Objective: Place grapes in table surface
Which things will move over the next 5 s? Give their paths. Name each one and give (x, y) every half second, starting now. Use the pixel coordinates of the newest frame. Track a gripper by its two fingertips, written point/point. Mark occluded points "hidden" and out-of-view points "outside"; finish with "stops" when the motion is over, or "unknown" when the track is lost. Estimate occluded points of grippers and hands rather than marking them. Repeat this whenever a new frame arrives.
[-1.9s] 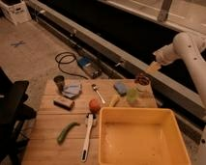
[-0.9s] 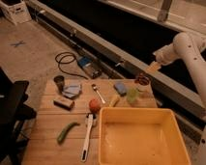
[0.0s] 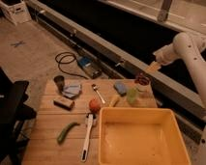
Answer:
robot's right gripper: (147, 72)/(153, 55) (147, 72)/(153, 55) (145, 75)/(152, 59) (143, 80)/(149, 64) (142, 83)/(147, 69) (142, 83)/(147, 69) (140, 85)/(146, 72) (139, 84)/(145, 72) (139, 83)/(144, 72) (140, 80)/(142, 76) (142, 78)/(142, 77)

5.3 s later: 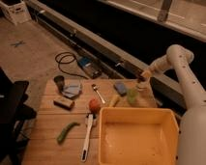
dark red grapes: (143, 78) (143, 78) (142, 78) (142, 78) (142, 78) (142, 79) (141, 80) (141, 82) (141, 81) (140, 79) (140, 76)
white paper cup: (143, 83) (141, 82) (139, 82) (139, 82) (139, 82) (139, 82) (139, 83) (139, 84) (139, 83) (138, 82) (136, 80)
robot's right gripper: (143, 75)/(143, 74) (143, 73)/(144, 72) (143, 74)/(144, 71) (139, 79)/(145, 68) (138, 82)/(144, 68) (137, 84)/(142, 71) (136, 85)/(140, 75) (137, 83)/(139, 80) (139, 81)/(140, 78) (140, 77)/(141, 74) (141, 74)/(142, 70)

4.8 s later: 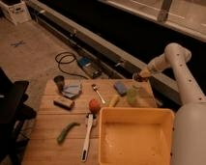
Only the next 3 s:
dark red grapes: (140, 77) (141, 72) (142, 66) (138, 61) (126, 70) (115, 80) (105, 90)
white paper cup: (137, 81) (140, 81) (146, 83) stops
robot's right gripper: (140, 76)/(141, 73) (143, 70)/(144, 66) (145, 59)/(147, 55) (139, 57)/(141, 53) (126, 63)/(127, 58) (116, 76)/(116, 72) (106, 85)/(106, 80)

